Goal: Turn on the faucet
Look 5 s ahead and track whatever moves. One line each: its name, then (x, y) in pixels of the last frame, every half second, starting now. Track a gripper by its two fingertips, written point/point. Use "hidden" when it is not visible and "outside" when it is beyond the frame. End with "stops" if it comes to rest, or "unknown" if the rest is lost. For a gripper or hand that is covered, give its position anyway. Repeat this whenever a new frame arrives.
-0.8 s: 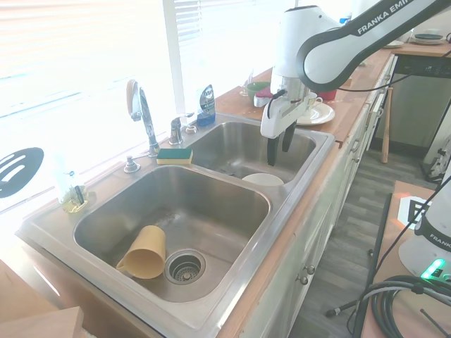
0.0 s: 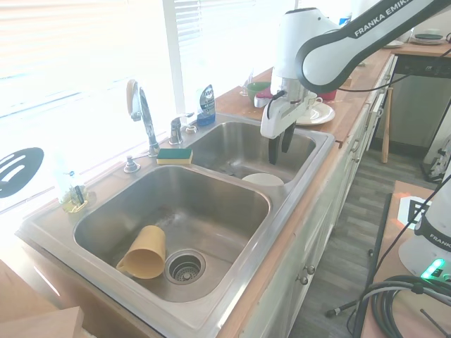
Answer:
chrome faucet handle: (180, 118) (180, 118) (180, 118) (180, 118) (180, 118) (178, 117) (177, 115) (176, 115) (176, 114) stops
robot gripper: (272, 164)/(284, 152) (262, 157)/(270, 150) (253, 150)/(255, 149) (220, 141)/(222, 140) (204, 134)/(206, 132) (194, 126)/(196, 124) (188, 126)/(190, 125) (189, 132)/(191, 131) (188, 128)/(190, 127) (187, 125)/(190, 123) (180, 115)/(182, 114)

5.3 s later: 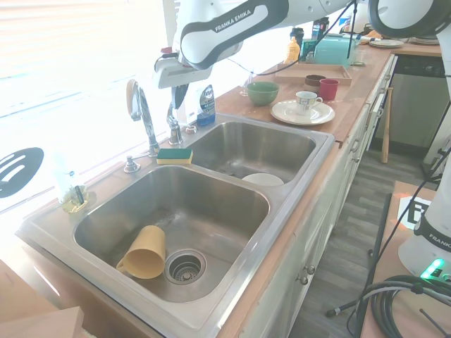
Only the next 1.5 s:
robot gripper: (175, 109)/(177, 108) (194, 127)/(196, 126) (237, 136)/(240, 135) (280, 146)/(283, 144)

